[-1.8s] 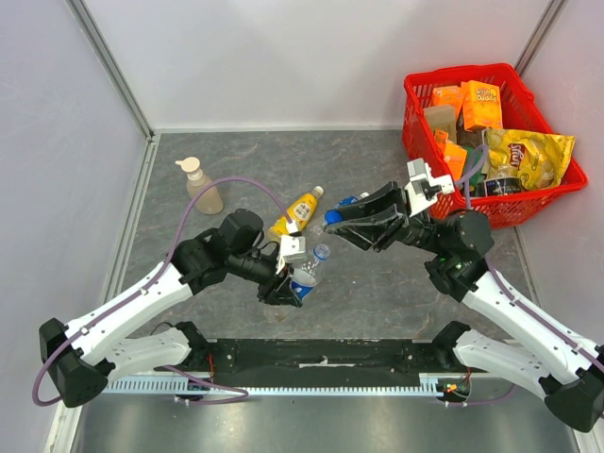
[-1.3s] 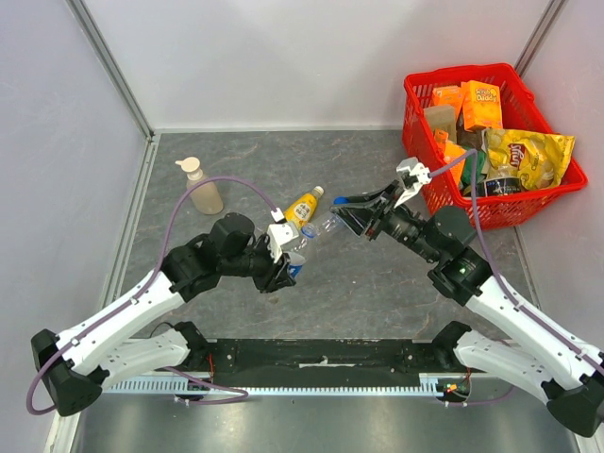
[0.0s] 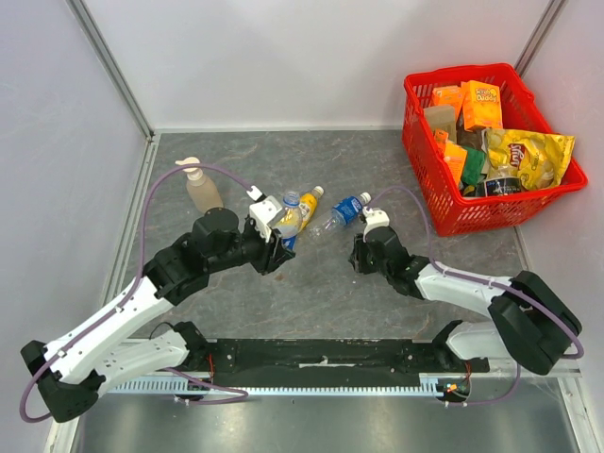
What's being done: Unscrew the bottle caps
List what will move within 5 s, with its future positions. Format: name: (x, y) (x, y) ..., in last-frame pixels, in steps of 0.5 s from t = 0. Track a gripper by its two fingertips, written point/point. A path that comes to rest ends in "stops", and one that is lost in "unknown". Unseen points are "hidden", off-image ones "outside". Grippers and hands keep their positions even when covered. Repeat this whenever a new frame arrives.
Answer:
clear Pepsi bottle with blue label: (285, 237) (284, 238) (281, 240) (288, 250) (292, 254) (293, 259) (294, 261) (307, 255) (335, 234) (356, 224) (365, 231)
robot's left gripper: (288, 245)/(295, 253) (285, 248)/(292, 255) (283, 249)/(290, 257) (291, 257)/(296, 266) (295, 263)/(299, 272) (295, 265)/(299, 274) (287, 257)/(300, 284) (277, 250)/(293, 277) stops
robot's right gripper: (352, 257)/(359, 256) (343, 254)/(369, 248) (330, 240)/(354, 229) (312, 242)/(317, 216) (300, 228)/(300, 209) (297, 220)/(297, 216) (295, 227)/(296, 220) (302, 218)/(306, 213) (331, 197)/(338, 193) (357, 186)/(366, 184) (370, 194)/(378, 193)

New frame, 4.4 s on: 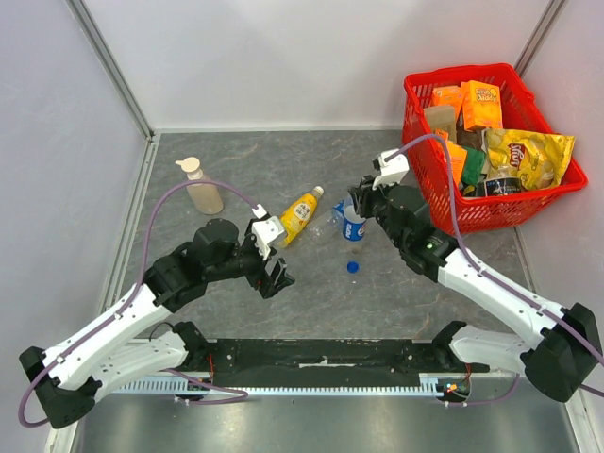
clear Pepsi bottle with blue label: (355, 223) (365, 231) stops
yellow juice bottle with white cap: (296, 216) (296, 216) (296, 216) (296, 216) (296, 216) (296, 216) (296, 216) (294, 212) (295, 202) (298, 174) (290, 202)
robot's left gripper: (278, 253)/(294, 279) (279, 254)/(295, 280) (279, 254)/(295, 280) (275, 251)/(293, 276) (272, 249)/(293, 269) (279, 229)/(304, 246) (274, 220)/(296, 236) (278, 220)/(295, 233) (272, 214)/(288, 226) (273, 192)/(292, 207) (263, 218)/(281, 235)
robot's right gripper: (353, 186)/(362, 184) (370, 194)/(378, 193) (361, 200)/(381, 197) (350, 194)/(381, 188) (354, 187)/(385, 180) (373, 186)/(405, 181) (381, 188)/(415, 183) (381, 187)/(416, 183) (371, 188)/(405, 182) (337, 176)/(365, 166) (330, 163)/(352, 157)

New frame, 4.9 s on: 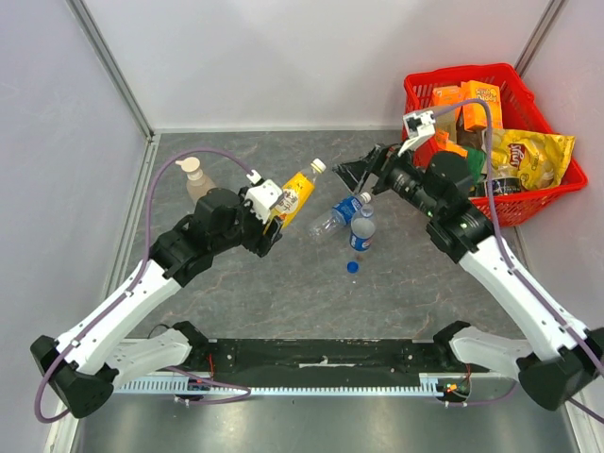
yellow juice bottle with white cap: (290, 201) (290, 206) (288, 205) (287, 205) (287, 206) (288, 208) (288, 221) (287, 220) (287, 222) (294, 233) (299, 246)
robot's left gripper: (263, 217)/(281, 234) (264, 221)/(282, 238) (262, 220)/(280, 237) (262, 220)/(280, 237) (262, 220)/(280, 237) (264, 221)/(282, 240) (282, 213)/(299, 235) (285, 217)/(299, 235) (287, 220)/(300, 238) (297, 230)/(305, 251) (310, 252)/(309, 273)
robot's right gripper: (334, 165)/(357, 158) (310, 165)/(324, 163) (310, 165)/(320, 165) (310, 164)/(315, 164) (311, 164)/(313, 165) (312, 167)/(314, 167) (315, 173)/(317, 171) (317, 175)/(319, 174) (318, 178)/(320, 176) (324, 189)/(324, 183) (333, 208)/(330, 200)

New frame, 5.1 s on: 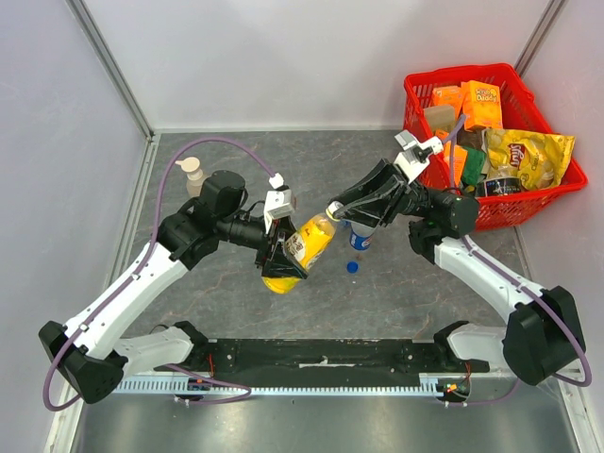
yellow juice bottle with white cap: (300, 250) (300, 251) (288, 242) (270, 231) (263, 226) (263, 227) (263, 227) (263, 227) (268, 233) (281, 247) (289, 259)
robot's left gripper: (309, 254)/(308, 275) (308, 252)/(308, 274) (291, 244)/(299, 264) (260, 225)/(276, 242) (254, 225)/(271, 240) (255, 226)/(272, 241) (256, 225)/(273, 241) (256, 225)/(273, 241) (262, 229)/(278, 246) (287, 248)/(294, 268) (296, 264)/(297, 286)
robot's right gripper: (333, 209)/(329, 201) (337, 211)/(327, 182) (325, 173)/(336, 159) (314, 179)/(326, 175) (295, 187)/(304, 186) (291, 188)/(297, 188) (290, 185)/(294, 185) (290, 185)/(293, 186) (291, 188)/(293, 186) (302, 204)/(301, 197) (312, 223)/(309, 213)

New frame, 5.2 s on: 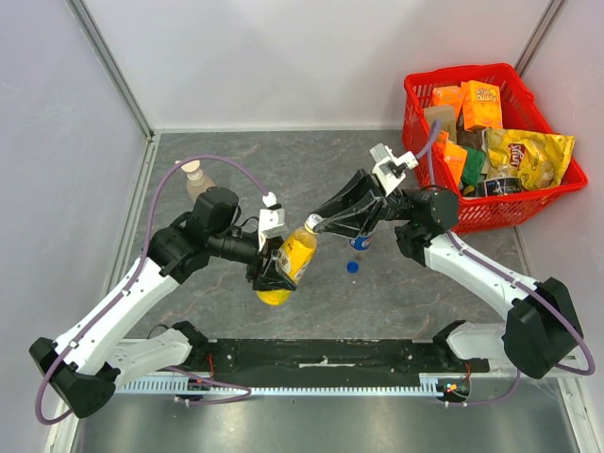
yellow juice bottle with white cap: (290, 262) (289, 261) (284, 250) (277, 243) (273, 240) (271, 239) (269, 240) (273, 243) (284, 256) (291, 267) (293, 269)
robot's left gripper: (297, 264)/(297, 286) (296, 262)/(297, 285) (286, 250)/(294, 271) (273, 239)/(286, 256) (267, 240)/(282, 256) (266, 240)/(281, 256) (264, 240)/(279, 256) (267, 240)/(281, 257) (286, 253)/(294, 273) (298, 273)/(297, 294) (298, 273)/(298, 294)
robot's right gripper: (313, 224)/(310, 214) (319, 222)/(311, 190) (315, 197)/(322, 174) (306, 188)/(321, 179) (297, 195)/(308, 192) (294, 198)/(302, 196) (297, 199)/(297, 199) (295, 198)/(295, 196) (304, 211)/(303, 206) (313, 232)/(310, 225) (318, 242)/(309, 214)

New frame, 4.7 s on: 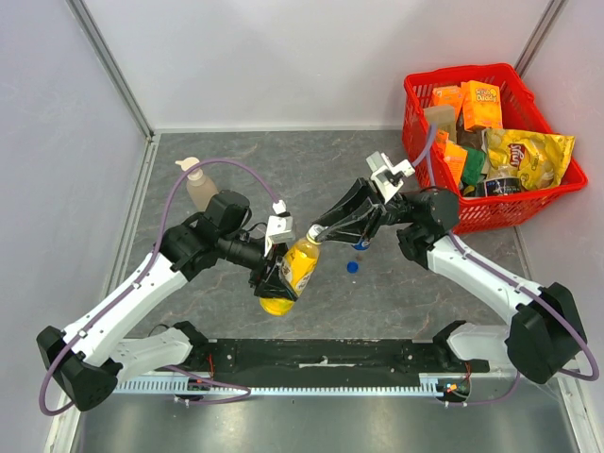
yellow juice bottle with white cap: (293, 272) (293, 267) (288, 257) (279, 246) (271, 239) (268, 237) (268, 237) (268, 237) (269, 241) (278, 253) (288, 264)
robot's left gripper: (299, 275)/(298, 296) (297, 270)/(298, 291) (291, 258)/(296, 278) (279, 246)/(290, 264) (265, 239)/(280, 255) (263, 237)/(278, 253) (263, 238)/(278, 254) (263, 238)/(278, 253) (267, 241)/(281, 258) (281, 254)/(291, 272) (294, 267)/(297, 287)
robot's right gripper: (314, 233)/(311, 226) (322, 242)/(315, 205) (316, 219)/(322, 190) (310, 199)/(324, 183) (300, 189)/(315, 182) (295, 193)/(307, 190) (292, 198)/(299, 196) (292, 199)/(296, 198) (291, 201)/(294, 198) (295, 212)/(294, 207) (303, 226)/(300, 218)

